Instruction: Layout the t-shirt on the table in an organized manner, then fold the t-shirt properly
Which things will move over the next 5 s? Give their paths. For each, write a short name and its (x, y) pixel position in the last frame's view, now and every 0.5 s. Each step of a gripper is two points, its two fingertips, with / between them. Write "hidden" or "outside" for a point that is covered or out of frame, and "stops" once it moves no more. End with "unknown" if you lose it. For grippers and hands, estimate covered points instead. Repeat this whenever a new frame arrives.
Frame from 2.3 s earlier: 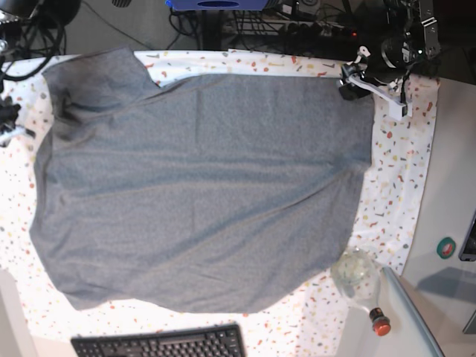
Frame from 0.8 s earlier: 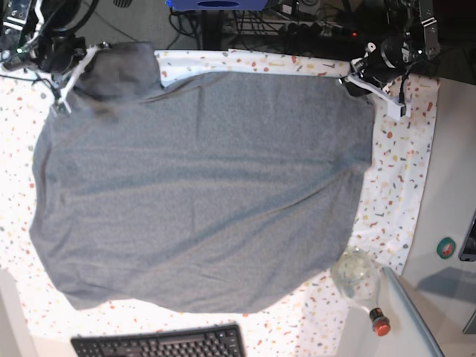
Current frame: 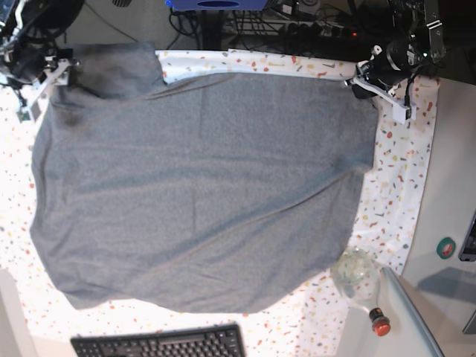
grey t-shirt: (195, 183) (195, 183) (195, 183) (193, 183) (189, 176) (183, 190) (186, 202) (186, 206) (187, 212) stops
robot's left gripper: (360, 95)/(359, 95) (361, 96)/(360, 96) (361, 95)/(360, 96) (362, 100)/(361, 100) (366, 99)/(365, 100) (361, 136)/(360, 136) (341, 170)/(340, 170) (345, 189)/(345, 189) (358, 192)/(357, 192) (357, 210)/(356, 210) (343, 216)/(343, 216)
robot's right gripper: (71, 89)/(48, 89) (88, 76)/(65, 77) (81, 74)/(59, 75) (58, 66)/(58, 66) (46, 58)/(45, 58) (27, 114)/(26, 114) (50, 171)/(49, 171) (63, 193)/(62, 193) (73, 203)/(72, 203) (79, 209)/(78, 209) (87, 213)/(86, 213)

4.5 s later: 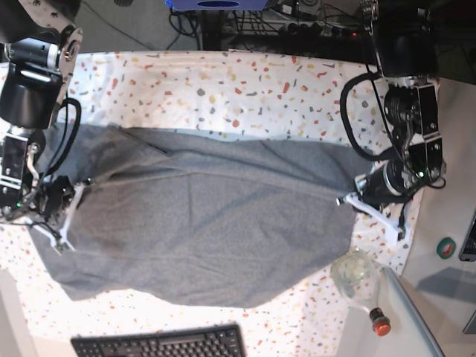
robot's left gripper: (357, 210)/(356, 210) (343, 216)/(343, 216) (392, 214)/(358, 230) (383, 131)/(356, 153) (370, 155)/(349, 179) (359, 158)/(359, 159) (363, 158)/(362, 158) (370, 157)/(369, 158) (372, 158)/(371, 159) (371, 157)/(370, 158) (372, 154)/(371, 155)
robot's right gripper: (79, 209)/(78, 209) (87, 213)/(86, 213) (49, 205)/(27, 206) (40, 126)/(24, 117) (24, 113)/(12, 100) (37, 142)/(20, 135) (44, 143)/(30, 140) (34, 146)/(34, 146) (29, 141)/(28, 141) (33, 122)/(13, 109) (55, 134)/(42, 119)

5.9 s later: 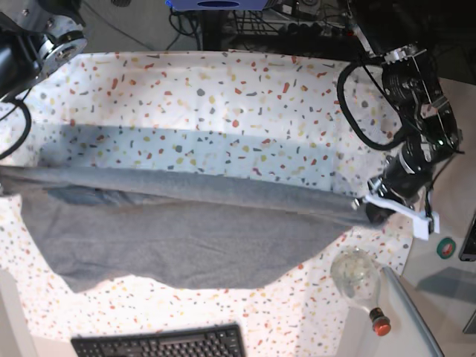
grey t-shirt: (173, 225) (151, 278) (127, 326) (139, 280) (166, 214) (173, 187) (180, 167) (186, 156) stops
robot's left gripper: (377, 214)/(376, 215) outside outside (319, 299)/(317, 299) (323, 156)/(322, 157) (337, 117)/(336, 117) (351, 99)/(349, 99) (356, 86)/(355, 86) (368, 82)/(351, 88) (440, 83)/(419, 101) (428, 102)/(428, 102)
robot's right gripper: outside outside outside outside outside (11, 106)/(10, 105) (11, 96)/(10, 95) (14, 92)/(13, 91) (4, 99)/outside outside (13, 201)/outside

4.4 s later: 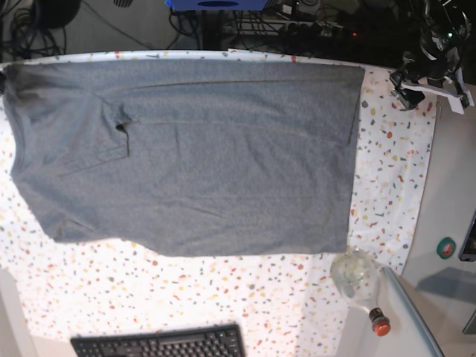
robot's left gripper: (434, 88)/(412, 105) (427, 104)/(427, 104) (435, 93)/(435, 93) (431, 93)/(431, 93) (432, 99)/(432, 99) (432, 98)/(432, 98) (433, 95)/(433, 95) stops
robot's right gripper: outside (4, 192)/outside (22, 193)/(3, 178) (19, 193)/(18, 192) (38, 160)/(36, 159) (41, 170)/(21, 156) (57, 195)/(41, 181) (52, 204)/(35, 190) (43, 195)/(27, 179) (63, 205)/(46, 191) (53, 202)/(52, 201)

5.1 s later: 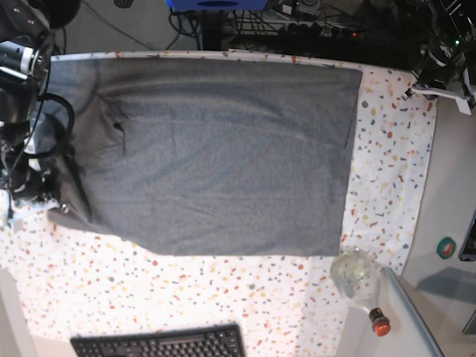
grey t-shirt: (190, 153) (188, 154) (187, 154) (187, 154) (187, 148) (185, 142) stops
robot's left gripper: (429, 99)/(428, 99) (409, 154)/(389, 172) (359, 196)/(330, 210) (338, 196)/(338, 196) (355, 193)/(354, 193) (348, 140)/(347, 141) (387, 144)/(358, 158) (370, 179)/(345, 196) (366, 179)/(341, 195) (350, 185)/(334, 194) (341, 193)/(341, 193)
robot's right gripper: (51, 209)/(50, 208) (44, 225)/(42, 224) (40, 227)/(39, 226) (40, 225)/(39, 224) (40, 223)/(39, 223) (41, 222)/(40, 221) (42, 217)/(41, 216) stops

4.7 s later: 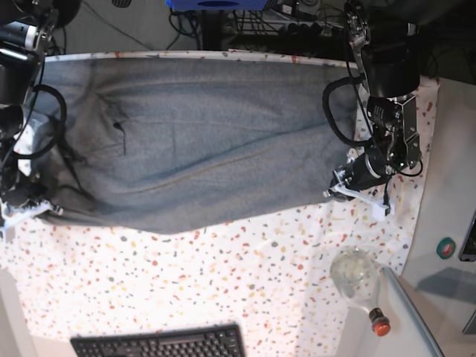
grey t-shirt: (184, 141) (186, 143) (187, 148) (188, 153) (188, 155) (188, 153) (188, 152) (188, 153) (188, 152) (186, 149) (183, 145)
robot's left gripper: (345, 188)/(338, 192) (343, 211)/(342, 212) (350, 253)/(349, 254) (341, 251)/(340, 251) (342, 248)/(341, 248) (335, 240)/(334, 240) (336, 235)/(335, 235) (341, 235)/(340, 235) (348, 232)/(347, 232) (347, 233)/(346, 233) (342, 205)/(341, 205)
robot's right gripper: (42, 218)/(41, 217) (50, 223)/(49, 222) (39, 250)/(38, 249) (49, 239)/(48, 239) (57, 248)/(56, 248) (58, 245)/(56, 245) (66, 241)/(58, 241) (63, 240)/(62, 240) (55, 256)/(54, 256) (58, 250)/(57, 250) (61, 235)/(60, 235)

